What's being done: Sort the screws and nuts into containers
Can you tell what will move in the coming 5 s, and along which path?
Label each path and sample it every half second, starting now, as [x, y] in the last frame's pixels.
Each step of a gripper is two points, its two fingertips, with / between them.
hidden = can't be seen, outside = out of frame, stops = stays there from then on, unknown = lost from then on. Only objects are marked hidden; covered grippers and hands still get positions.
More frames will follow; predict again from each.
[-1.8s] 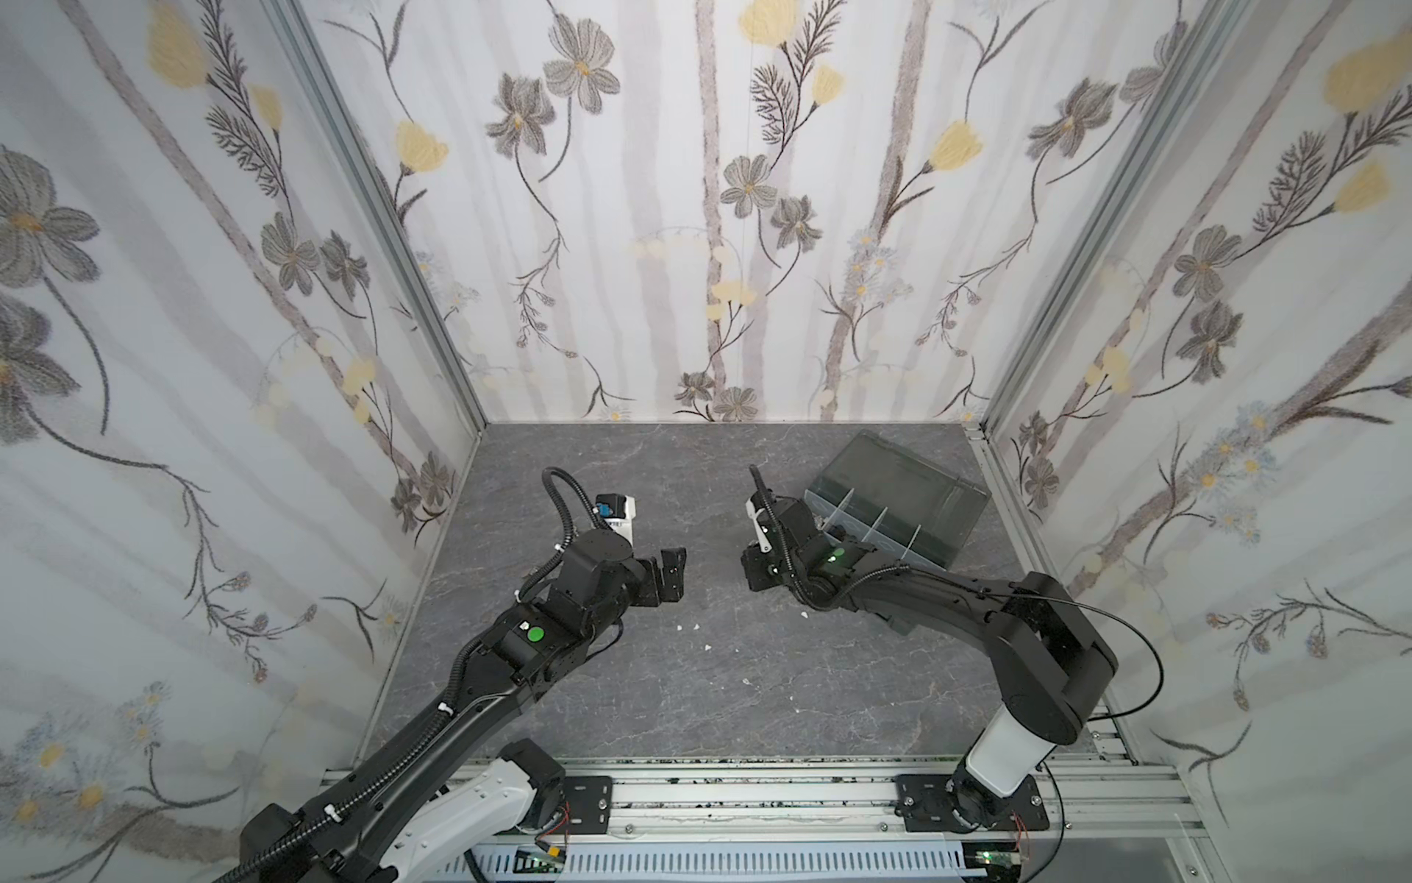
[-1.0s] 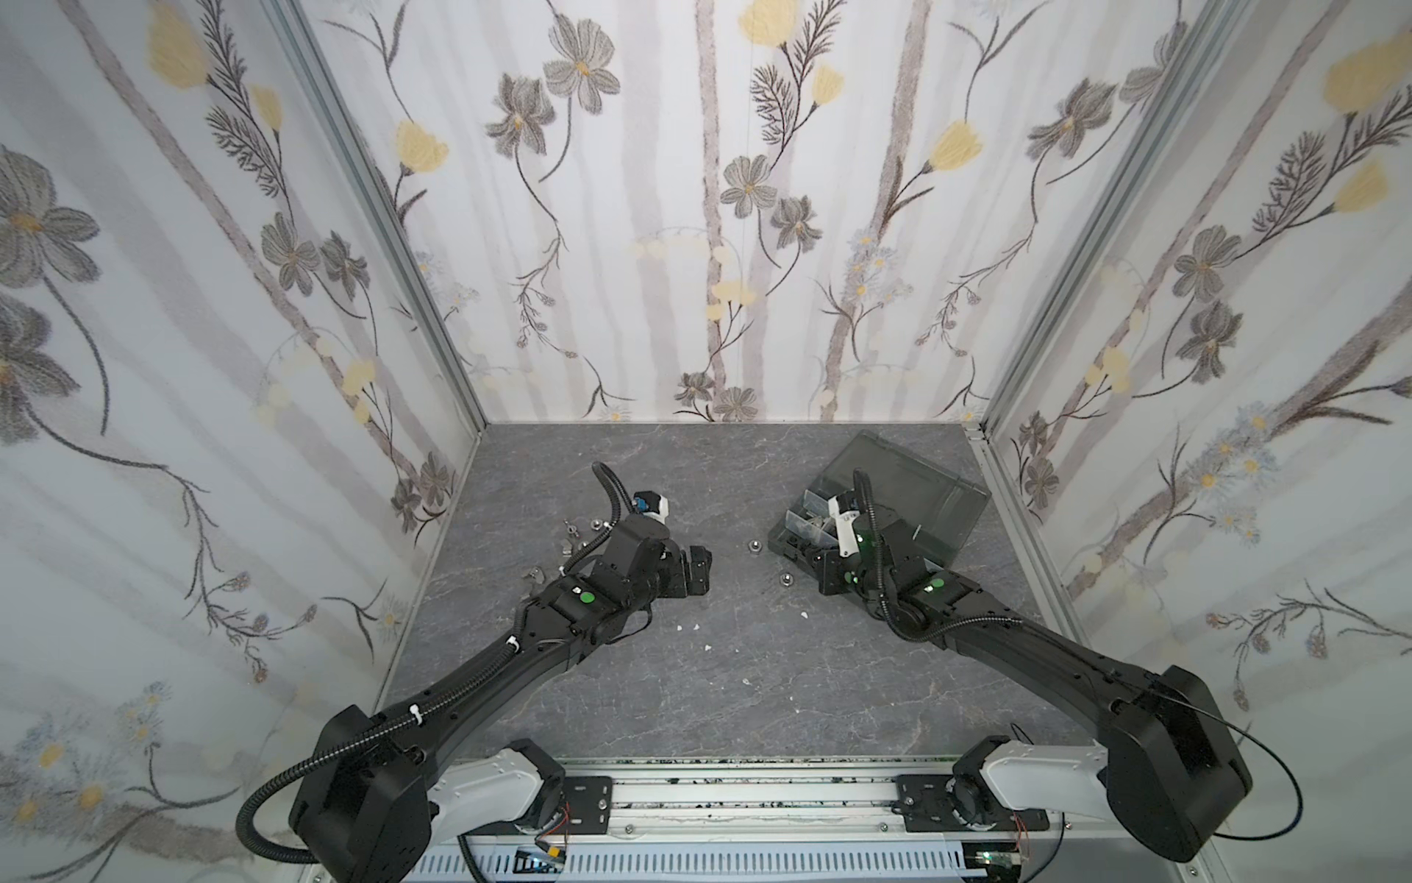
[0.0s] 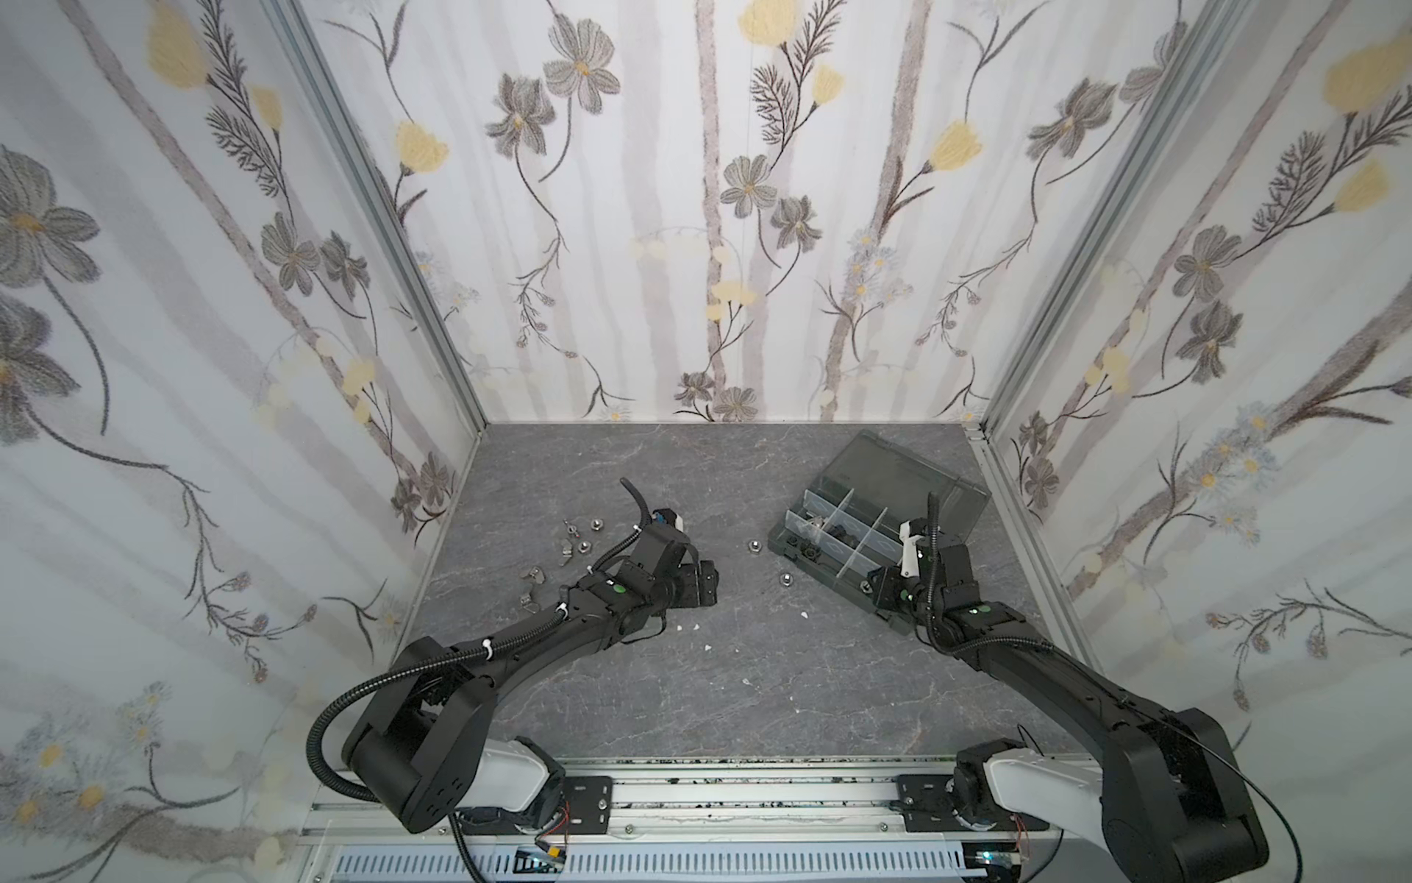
robot's left gripper: [670, 576]/[716, 576] [678, 569]/[716, 569] [689, 561]/[727, 563] [707, 554]/[745, 558] [722, 546]/[759, 552] [728, 545]/[764, 550] [732, 543]/[756, 546] [734, 542]/[746, 544] [737, 542]/[745, 543] [759, 537]/[768, 539] [819, 542]/[827, 545]

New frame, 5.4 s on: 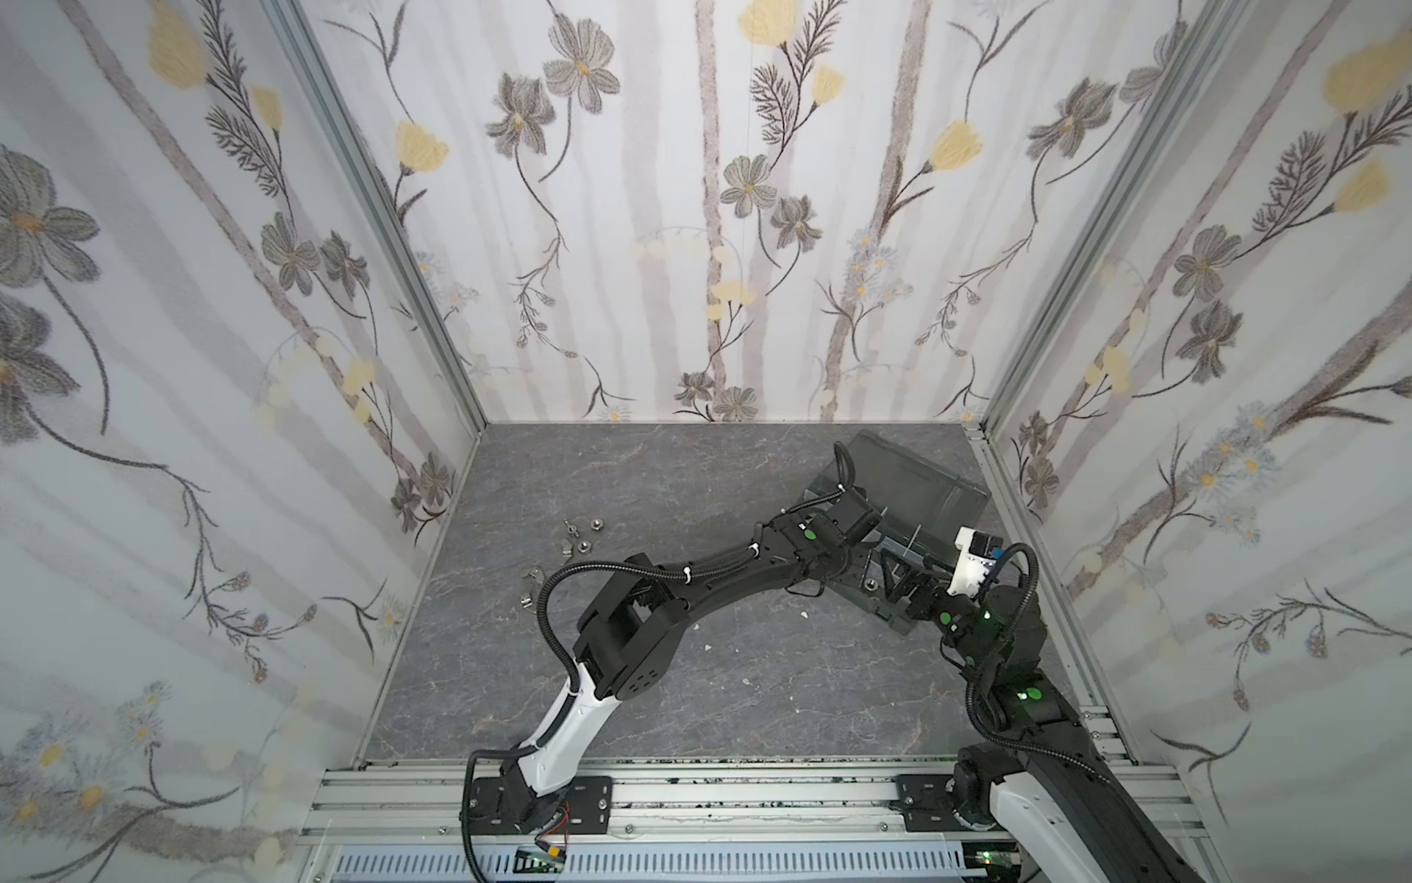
robot's left gripper: [847, 559]/[856, 563] [860, 558]/[879, 565] [818, 534]/[845, 544] [733, 529]/[767, 536] [672, 538]/[715, 542] [645, 552]/[691, 555] stops
robot's right gripper: [883, 551]/[922, 558] [896, 549]/[936, 556] [889, 542]/[927, 546] [820, 565]/[859, 563] [775, 579]/[817, 575] [754, 584]/[794, 581] [752, 570]/[794, 569] [749, 570]/[789, 569] [742, 570]/[774, 568] [753, 582]/[781, 578] [758, 582]/[770, 580]

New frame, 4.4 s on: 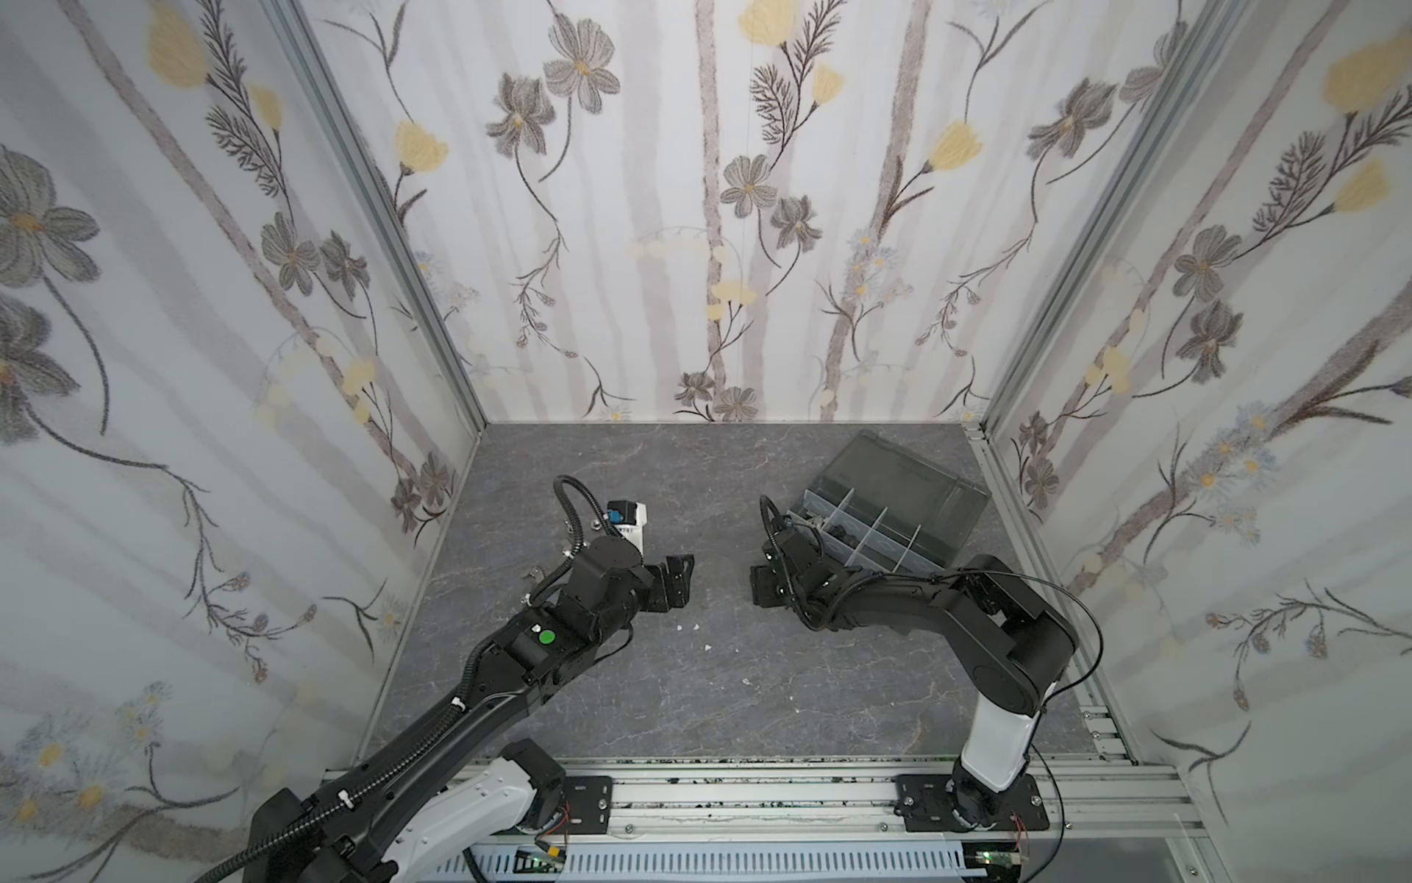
robot's left gripper: [644, 556]/[691, 559] [645, 557]/[692, 561] [645, 557]/[692, 560] [645, 557]/[692, 561] [645, 559]/[698, 563] [641, 553]/[695, 555] [618, 545]/[670, 539] [606, 540]/[636, 533] [593, 539]/[622, 531] [585, 527]/[611, 520] [587, 526]/[609, 520]
robot's right gripper: [752, 579]/[782, 575] [757, 582]/[774, 579] [760, 581]/[768, 579] [769, 558]/[778, 557] [825, 560]/[834, 561] [864, 569]/[873, 571] [863, 565]/[881, 570] [859, 557]/[884, 563] [850, 555]/[876, 559] stops

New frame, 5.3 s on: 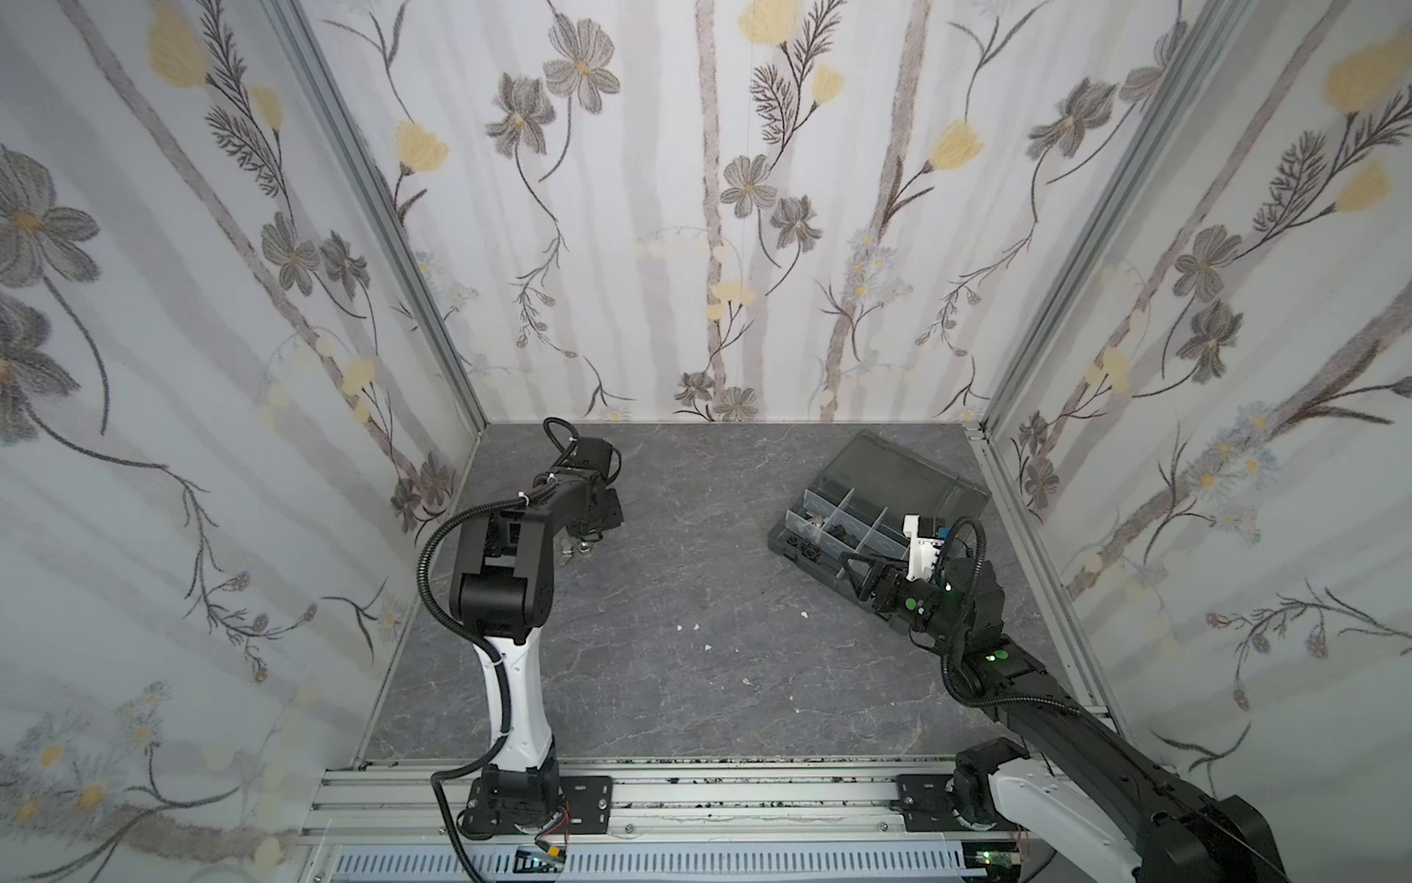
robot's left gripper: [589, 525]/[609, 520] [595, 524]/[603, 523] [620, 516]/[628, 515] [703, 501]/[711, 502] [777, 520]/[785, 522] [832, 545]/[840, 548] [862, 563]/[871, 566] [853, 549]/[883, 561] [784, 498]/[828, 511] [685, 488]/[740, 495] [625, 499]/[685, 502]
robot's right gripper: [842, 556]/[866, 558] [842, 555]/[867, 557] [842, 555]/[867, 557] [853, 550]/[879, 554] [889, 552]/[916, 562] [914, 565]/[937, 583] [913, 570]/[936, 589] [905, 573]/[929, 589] [847, 575]/[876, 583] [778, 564]/[810, 565] [706, 550]/[740, 548]

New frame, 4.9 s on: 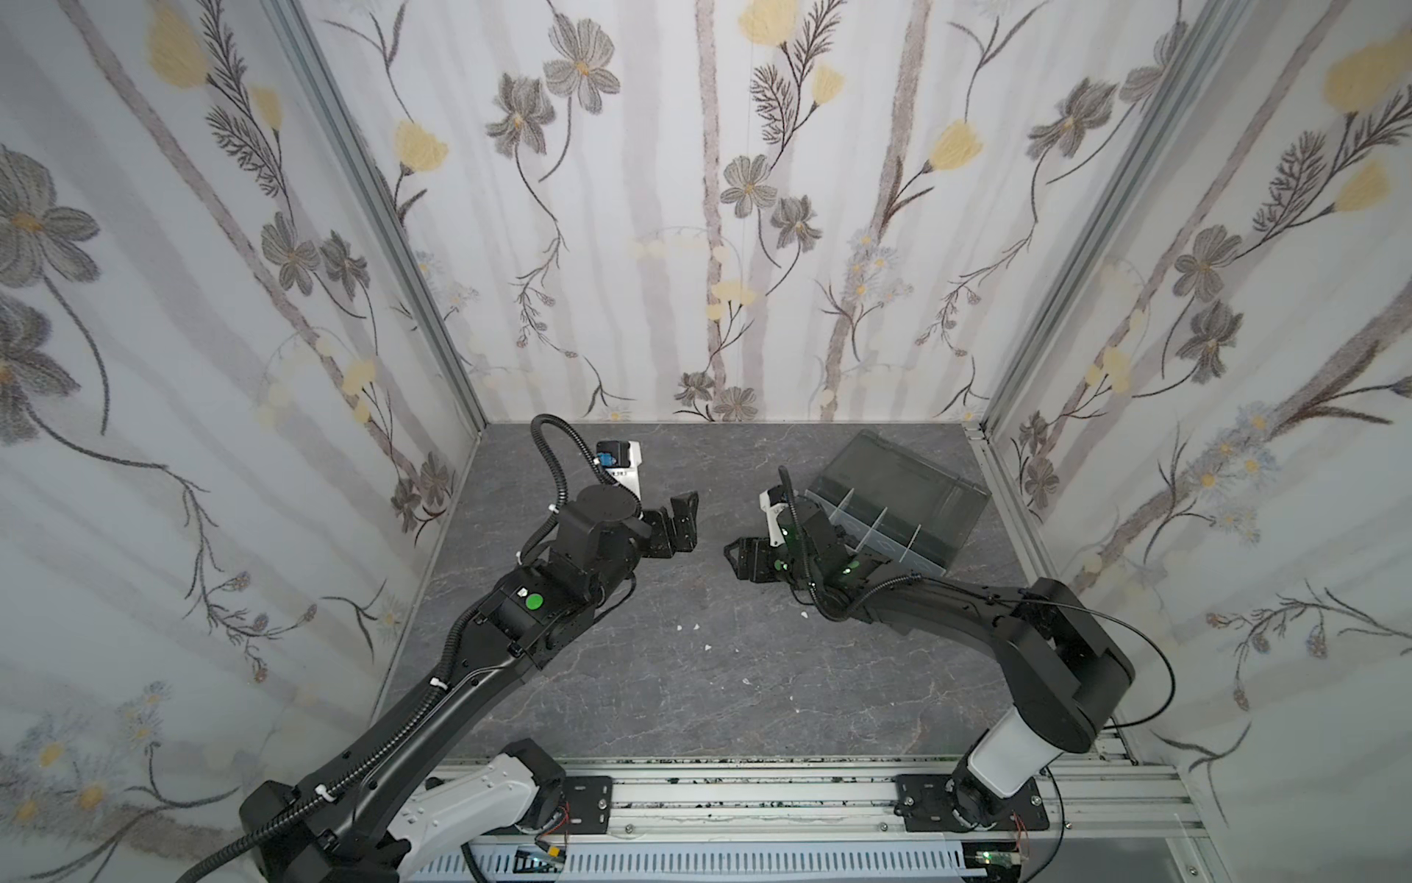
robot's left gripper: [635, 494]/[694, 498] [606, 504]/[668, 507] [603, 518]/[663, 525] [601, 526]/[660, 534] [597, 525]/[656, 534] [591, 530]/[651, 539] [588, 536]/[647, 546] [587, 538]/[647, 547] [585, 541]/[645, 551] [579, 547]/[638, 555] [571, 543]/[631, 549]
robot's right gripper: [724, 550]/[757, 549] [661, 546]/[695, 541] [620, 553]/[652, 543] [598, 553]/[627, 542] [583, 546]/[612, 535] [575, 548]/[601, 537] [581, 546]/[597, 539] [578, 538]/[601, 532] [581, 537]/[598, 533] [594, 535]/[605, 532] [627, 537]/[638, 535]

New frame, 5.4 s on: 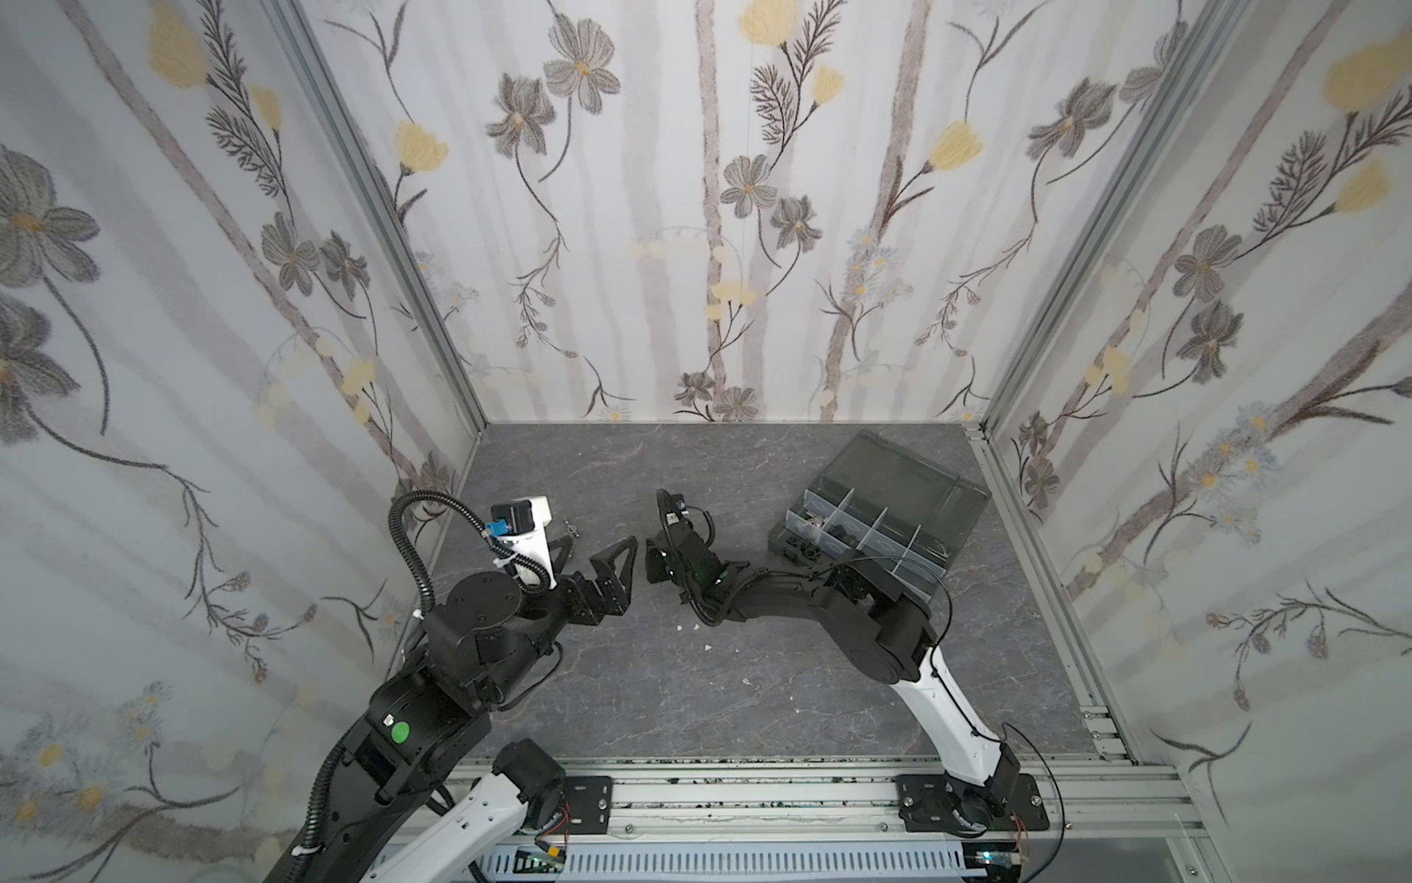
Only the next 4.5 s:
robot's left gripper: [576, 538]/[636, 541] [614, 540]/[671, 542] [628, 542]/[685, 543] [639, 568]/[694, 569] [646, 569]/[700, 567] [604, 542]/[650, 532] [575, 540]/[605, 530] [560, 538]/[591, 529] [566, 523]/[588, 515] [561, 529]/[580, 523]
robot's right gripper: [650, 540]/[660, 538] [704, 533]/[714, 532] [788, 541]/[797, 541] [845, 563]/[854, 564] [861, 577]/[870, 580] [857, 567]/[878, 575] stops

